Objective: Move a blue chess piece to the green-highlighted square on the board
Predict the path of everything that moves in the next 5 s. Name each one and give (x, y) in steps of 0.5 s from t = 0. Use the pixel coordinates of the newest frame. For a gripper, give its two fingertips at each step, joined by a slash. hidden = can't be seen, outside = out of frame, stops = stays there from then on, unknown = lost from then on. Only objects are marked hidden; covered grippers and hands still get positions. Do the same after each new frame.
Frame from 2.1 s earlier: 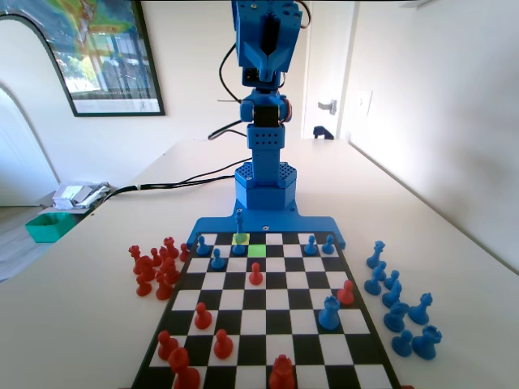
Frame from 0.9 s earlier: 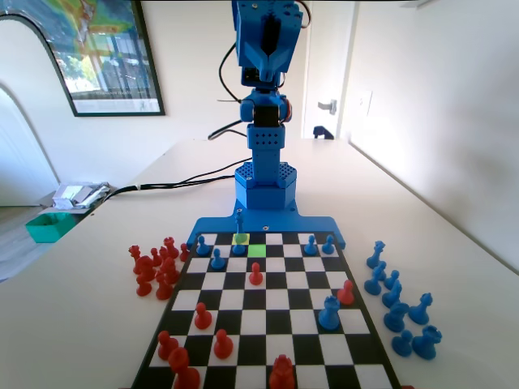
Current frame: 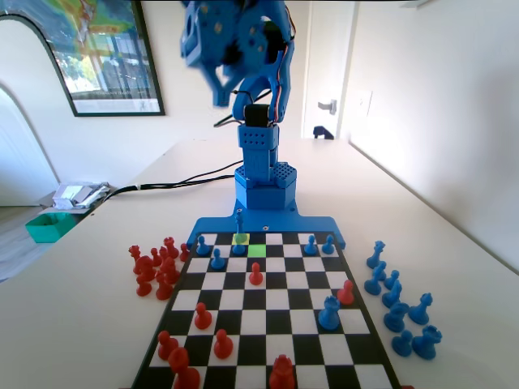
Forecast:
blue chess king: (240, 228) (240, 228) (240, 228) (240, 228) (240, 228) (240, 228) (240, 228) (241, 226) (244, 225) (251, 227) (258, 229)
gripper: (215, 132)/(215, 132) (222, 185)/(225, 184) (228, 211)/(236, 208) (234, 226)/(242, 223) (236, 231)/(244, 227) (235, 235)/(243, 232) (237, 237)/(245, 233) (238, 238)/(245, 235) (240, 238)/(243, 237) (243, 231)/(246, 229) (256, 240)/(259, 239)

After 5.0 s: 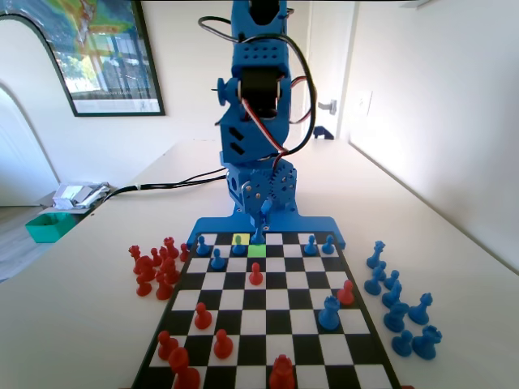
gripper: (256, 240)/(259, 239) (256, 251)/(259, 250) (257, 249)/(260, 248) (257, 248)/(260, 247) (256, 251)/(264, 248) (252, 250)/(264, 246) (252, 238)/(254, 238) (250, 215)/(250, 215) (243, 146)/(243, 146) (247, 108)/(247, 108) (257, 98)/(257, 98)

